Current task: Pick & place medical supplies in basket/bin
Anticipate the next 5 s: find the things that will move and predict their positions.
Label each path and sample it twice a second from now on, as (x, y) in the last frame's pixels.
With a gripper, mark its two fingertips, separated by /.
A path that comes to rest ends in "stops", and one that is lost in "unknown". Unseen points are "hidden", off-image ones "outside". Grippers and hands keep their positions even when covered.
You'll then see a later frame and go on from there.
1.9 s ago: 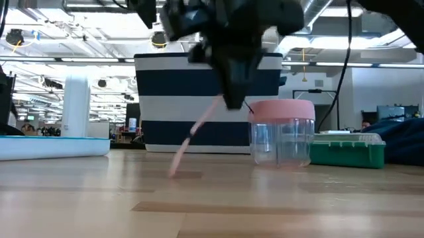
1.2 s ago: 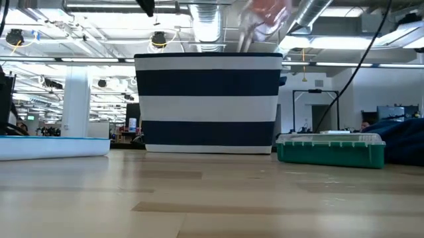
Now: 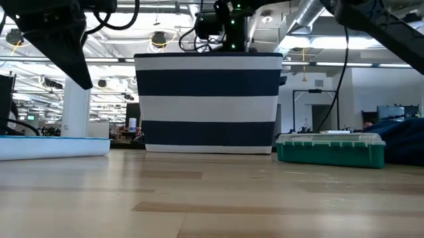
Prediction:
green case with clear lid: (331, 150) (331, 150) (331, 150) (331, 150) (331, 150) (331, 150) (318, 150) (288, 151) (258, 151) (261, 152) (265, 152)
navy and white striped basket: (208, 102) (213, 101) (217, 99) stops
robot's left gripper: (90, 87)/(90, 88) (96, 82)/(98, 82) (98, 80)/(100, 81) (98, 80)/(100, 81) (94, 79)/(97, 79) (88, 77)/(89, 76) (86, 80)/(88, 80) (83, 81)/(85, 82) stops
robot's right gripper: (239, 89)/(239, 88) (245, 86)/(248, 83) (242, 52)/(244, 45) outside (288, 1)/(291, 7) (352, 102)/(352, 100) (361, 139)/(361, 139) (321, 138)/(321, 138) (271, 115)/(271, 115) (268, 122)/(271, 123) (270, 139)/(274, 139)

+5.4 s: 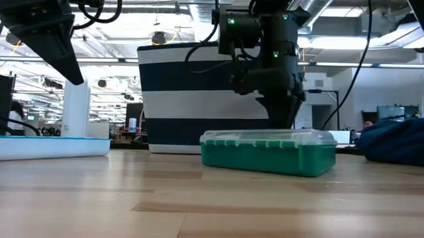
green case with clear lid: (268, 152) (268, 151) (268, 151) (263, 124) (221, 11) hidden hidden hidden hidden hidden hidden
robot's left gripper: (80, 83)/(80, 83) (79, 83)/(81, 83) (78, 84)/(80, 84) (76, 84)/(77, 84) (56, 86)/(49, 86) (53, 84)/(45, 84) (71, 77)/(65, 78) (71, 77)/(68, 77) (58, 82)/(57, 80) (58, 83)/(64, 91) (57, 86)/(60, 94)
robot's right gripper: (278, 141)/(281, 140) (281, 135)/(283, 134) (282, 147)/(285, 146) (268, 141)/(268, 141) (227, 24)/(227, 24) (238, 31)/(238, 31) (239, 85)/(239, 85) (233, 85)/(238, 85) (233, 53)/(239, 55) outside/(263, 2) (283, 5)/(284, 12)

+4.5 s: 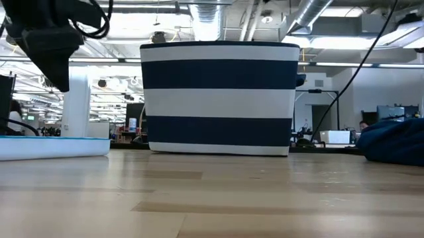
white and teal first aid box: (50, 148) (50, 148) (50, 148) (87, 145) (115, 146) (136, 149) (157, 152) (164, 153) (164, 154) (165, 154) (169, 148)
robot's left gripper: (58, 83)/(64, 91) (57, 86)/(60, 94) (16, 116)/(17, 130) (40, 141)/(41, 141) (117, 129)/(117, 129) (133, 117)/(133, 117) (139, 127)/(139, 127) (140, 141)/(140, 141) (137, 143)/(137, 143) (143, 111)/(143, 111) (131, 124)/(131, 124)
robot's right gripper: outside/(263, 2) (283, 5)/(284, 12) (313, 55)/(314, 56) (310, 55)/(310, 57) (265, 54)/(268, 59) (236, 109)/(240, 115) (214, 121)/(221, 130) (185, 138)/(196, 155) (180, 137)/(193, 154) (182, 138)/(194, 156) (183, 138)/(199, 162)

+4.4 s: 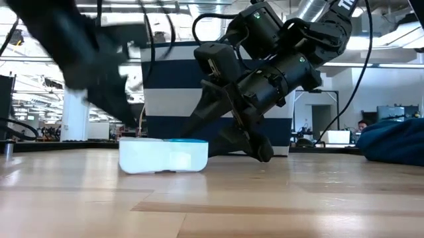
white and teal first aid box: (164, 155) (168, 149) (172, 143) (180, 143) (176, 131) (164, 93) (153, 58) hidden hidden hidden hidden
robot's left gripper: (139, 130)/(139, 130) (131, 109)/(131, 109) (134, 145)/(134, 145) (140, 151)/(140, 151) (148, 143)/(148, 143) (130, 91)/(130, 91) outside outside outside outside outside
robot's right gripper: (182, 138)/(194, 156) (183, 138)/(199, 162) (181, 134)/(198, 161) (175, 125)/(191, 153) (175, 121)/(184, 140) (168, 106)/(175, 127) (148, 6)/(148, 36) outside outside (235, 94)/(242, 95) (238, 125)/(245, 126)

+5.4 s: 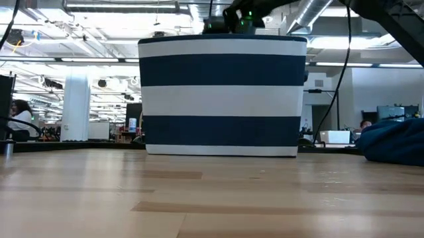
robot's left gripper: outside outside outside (66, 17)/(66, 17) (74, 30)/(74, 30) (74, 30)/(74, 30) outside outside outside outside outside
robot's right gripper: (226, 102)/(235, 105) (239, 42)/(246, 50) outside outside (341, 11)/(324, 26) (338, 43)/(326, 55) (329, 70)/(322, 81) (330, 72)/(322, 82) (331, 77)/(324, 87) (329, 79)/(322, 87) (326, 79)/(321, 86)

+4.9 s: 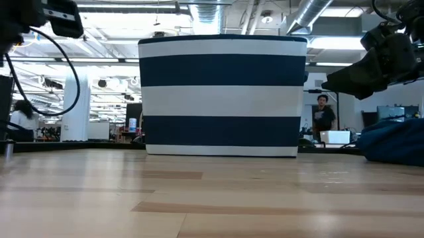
robot's left gripper: outside outside (30, 3)/(30, 3) (39, 29)/(39, 29) (62, 39)/(62, 39) stops
robot's right gripper: (326, 80)/(321, 87) (327, 69)/(321, 78) (340, 49)/(328, 61) stops

